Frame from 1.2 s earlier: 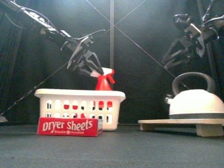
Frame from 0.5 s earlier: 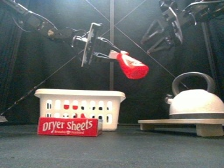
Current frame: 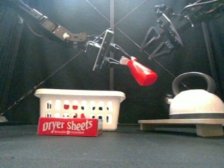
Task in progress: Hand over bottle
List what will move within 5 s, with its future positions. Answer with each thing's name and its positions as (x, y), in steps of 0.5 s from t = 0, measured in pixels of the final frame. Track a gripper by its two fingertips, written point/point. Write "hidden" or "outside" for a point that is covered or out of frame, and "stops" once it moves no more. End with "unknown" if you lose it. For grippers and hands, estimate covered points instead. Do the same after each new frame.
red spray bottle: (141, 72) (144, 72) (148, 72) (150, 72) (151, 73) (152, 73) (153, 73) (154, 72) (159, 66) (161, 45) (161, 41)
left gripper: (131, 59)/(125, 64) (134, 58)/(127, 64) (137, 58)/(130, 64) (138, 57)/(132, 64) (138, 57)/(132, 64) (139, 56)/(133, 63) (140, 56)/(134, 64) (139, 52)/(133, 62) (134, 36)/(129, 56) (126, 32)/(127, 53) (135, 48)/(131, 66)
right gripper: (141, 50)/(150, 59) (140, 52)/(150, 58) (140, 53)/(150, 58) (139, 56)/(149, 59) (138, 60)/(147, 60) (138, 64)/(146, 62) (139, 66)/(143, 63) (140, 65)/(144, 62) (146, 57)/(150, 56) (147, 31)/(150, 34) (148, 28)/(149, 34)

